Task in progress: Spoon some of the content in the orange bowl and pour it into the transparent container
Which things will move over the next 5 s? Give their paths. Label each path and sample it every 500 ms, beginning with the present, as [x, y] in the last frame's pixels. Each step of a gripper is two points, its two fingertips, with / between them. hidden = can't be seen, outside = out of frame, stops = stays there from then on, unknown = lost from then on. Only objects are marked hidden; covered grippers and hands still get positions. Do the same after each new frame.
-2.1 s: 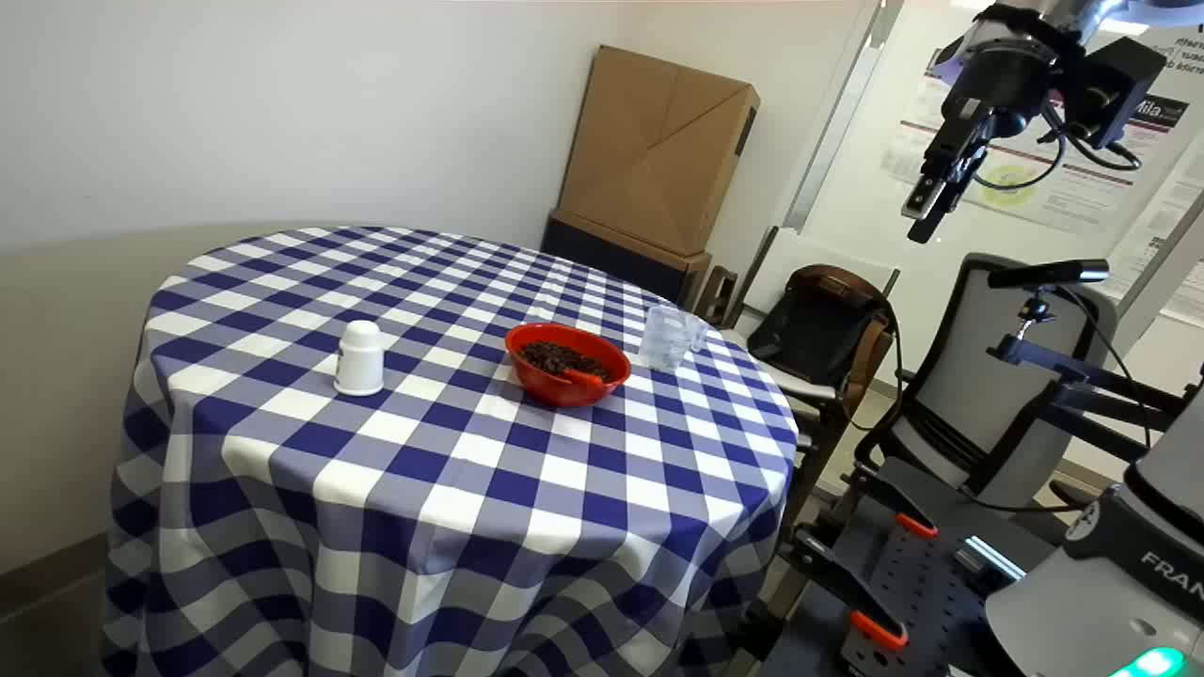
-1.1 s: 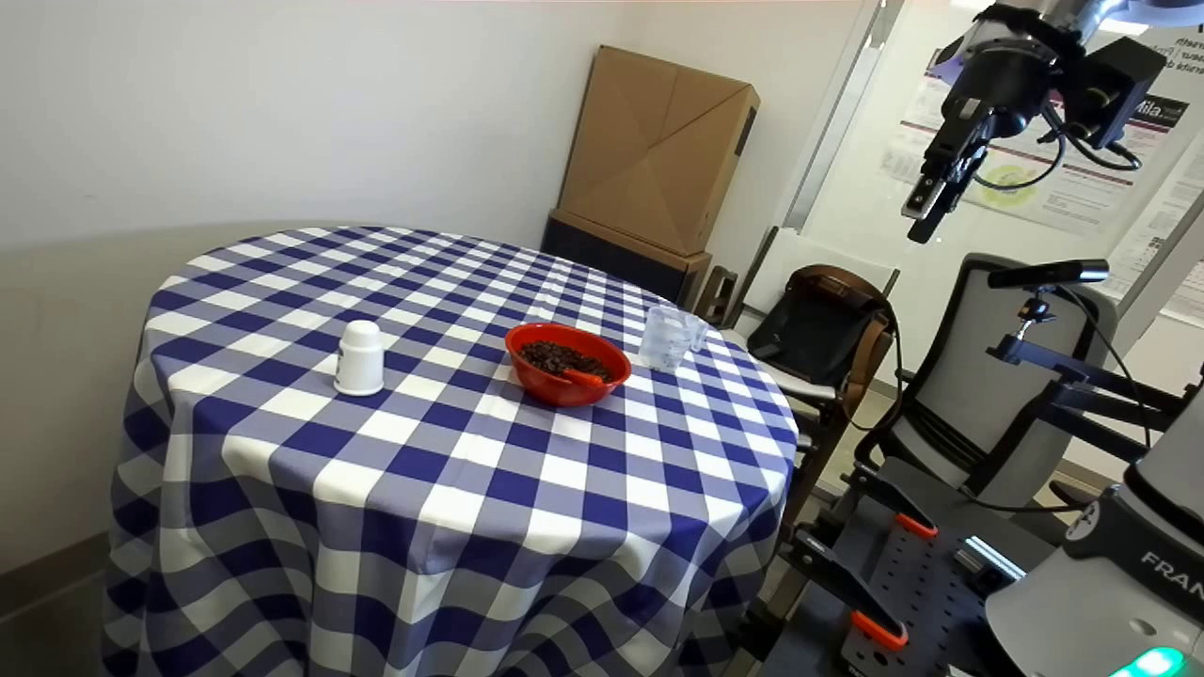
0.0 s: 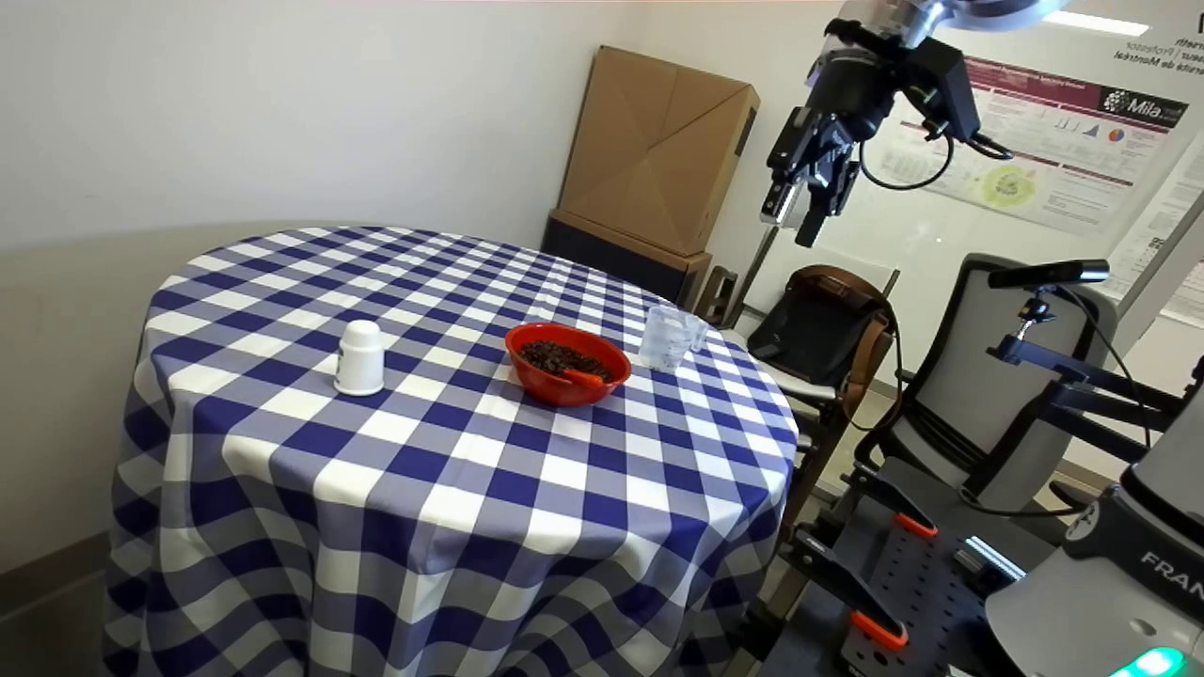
gripper: [802, 244]/[769, 225] [762, 249]/[717, 227] [730, 292]/[677, 277] [685, 309]/[625, 295] [643, 342]/[576, 330] [617, 366]/[548, 357] [599, 389]/[551, 385] [579, 387]/[565, 386] [582, 383]/[567, 381] [596, 396]/[582, 396] [617, 398]/[603, 398]

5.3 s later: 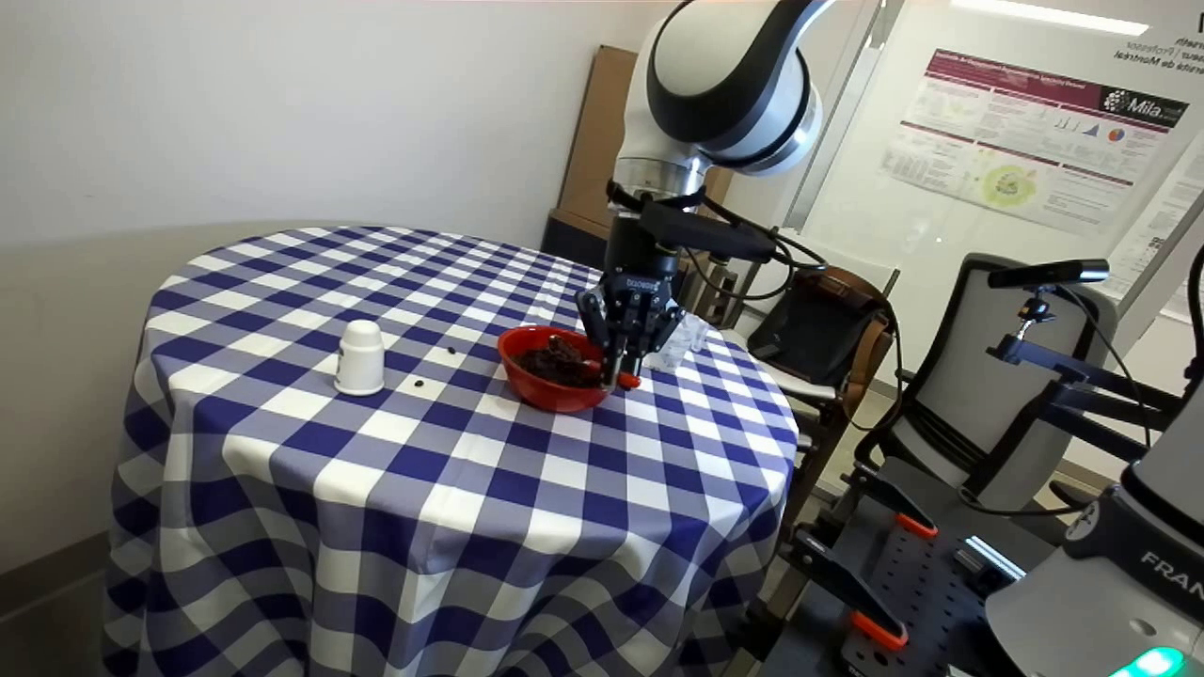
red-handled spoon: [593, 365] [610, 333] [632, 303] [660, 290] [682, 292] [694, 297] [702, 302] [708, 307] stops
spoonful of dark beans: [561, 348] [579, 316] [603, 286] [632, 275] [656, 278] [670, 284] [677, 289] [682, 293] stops
gripper: [623, 388]/[609, 388] [637, 359]/[623, 358] [658, 322]/[646, 320] [686, 309]/[675, 307] [706, 311]/[695, 308] [719, 314]/[708, 312] [725, 321]/[714, 319] [735, 327]/[724, 325] [738, 326]/[728, 325] stops

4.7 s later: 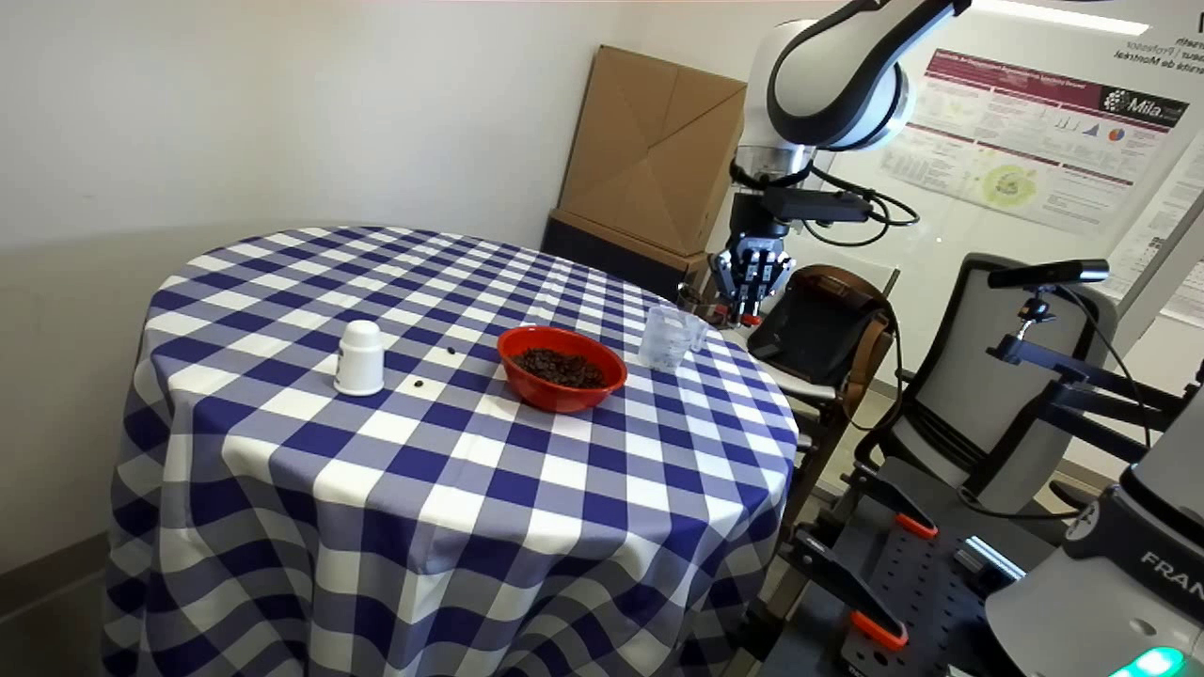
spoonful of dark beans: [689, 292] [687, 290] [686, 292] [686, 294] [684, 295] [683, 298] [682, 300] [680, 298] [672, 321] [663, 354] [660, 359]

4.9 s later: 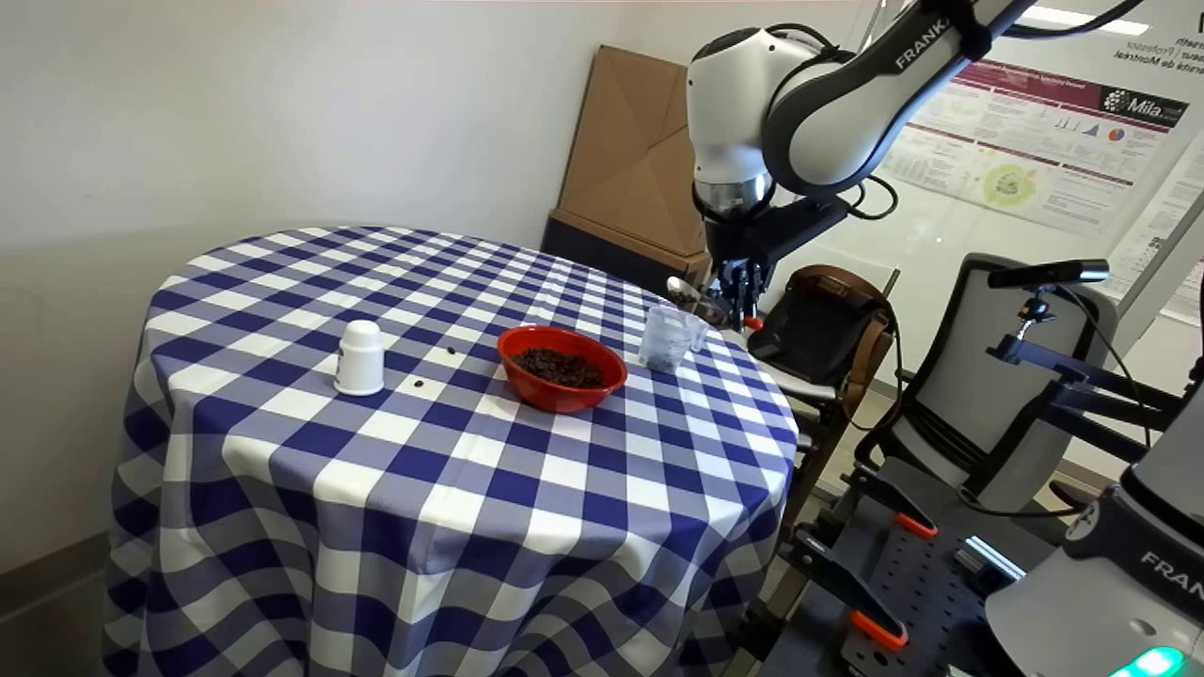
red-handled spoon: [713, 307] [715, 302] [717, 301] [720, 299] [725, 298] [728, 292] [723, 292] [706, 302] [689, 312] [678, 329] [661, 345]
gripper: [745, 321]/[735, 327] [747, 318]/[739, 325] [750, 315]/[742, 322] [753, 313]/[745, 320] [759, 309]/[751, 317] [765, 306]/[757, 315] [766, 295]/[758, 304] [753, 319]/[746, 327] [730, 323]/[722, 329] [728, 340]/[723, 346] [715, 351]/[710, 357]

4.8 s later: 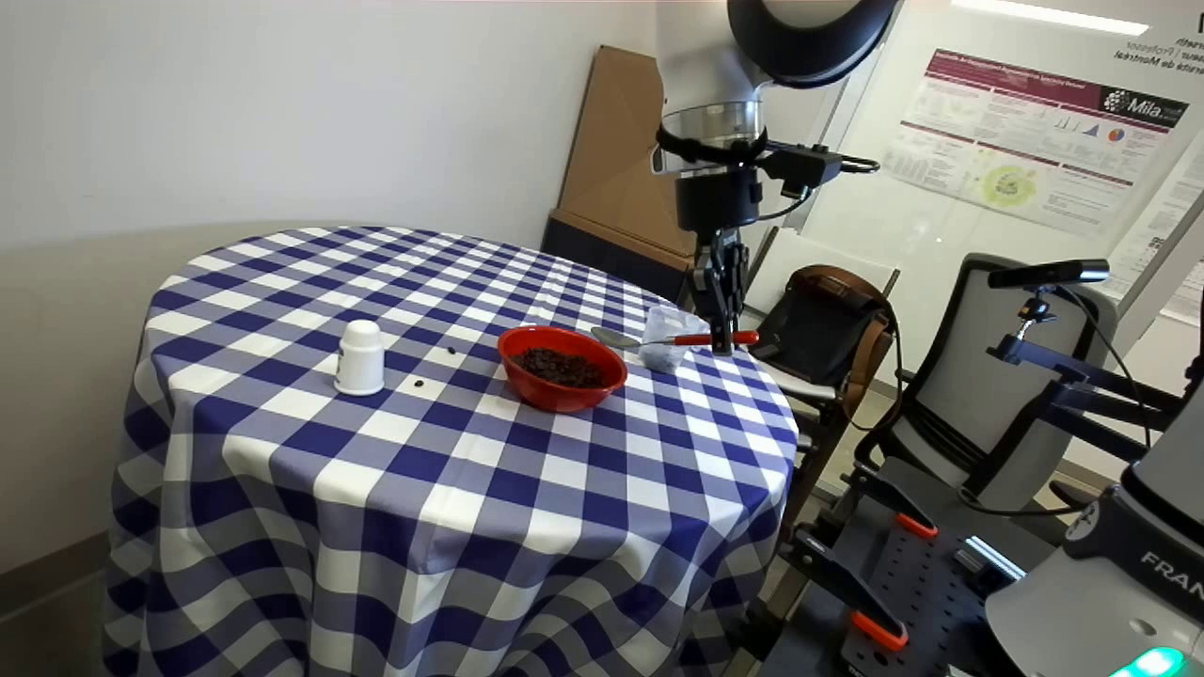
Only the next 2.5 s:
red-handled spoon: [675, 338] [640, 354] [613, 364] [589, 372] stops
gripper: [726, 347]/[721, 353] [690, 359]/[684, 364] [656, 371]/[649, 377] [634, 379]/[626, 385] [644, 369]/[619, 387] [687, 299]/[650, 310]

